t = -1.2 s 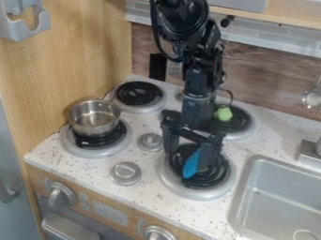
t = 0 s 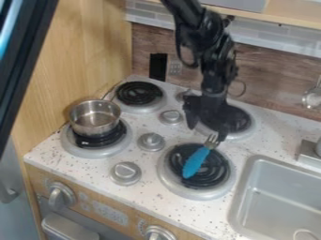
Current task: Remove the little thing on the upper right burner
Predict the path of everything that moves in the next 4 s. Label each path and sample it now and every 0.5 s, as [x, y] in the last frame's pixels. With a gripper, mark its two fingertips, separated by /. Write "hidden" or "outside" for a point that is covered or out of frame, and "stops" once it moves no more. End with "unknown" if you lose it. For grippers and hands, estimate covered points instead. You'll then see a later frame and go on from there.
green toy broccoli: hidden hidden [223, 114] [224, 113] [209, 111] [175, 107] [159, 114] [167, 122] [185, 128]
black robot gripper: [191, 128]/[220, 142] [202, 119]/[232, 130] [211, 113]/[240, 123] [213, 112]/[238, 119] [199, 109]/[221, 115] [165, 105]/[185, 111] [150, 107]/[169, 112] [143, 112]/[167, 117] [140, 111]/[169, 116]

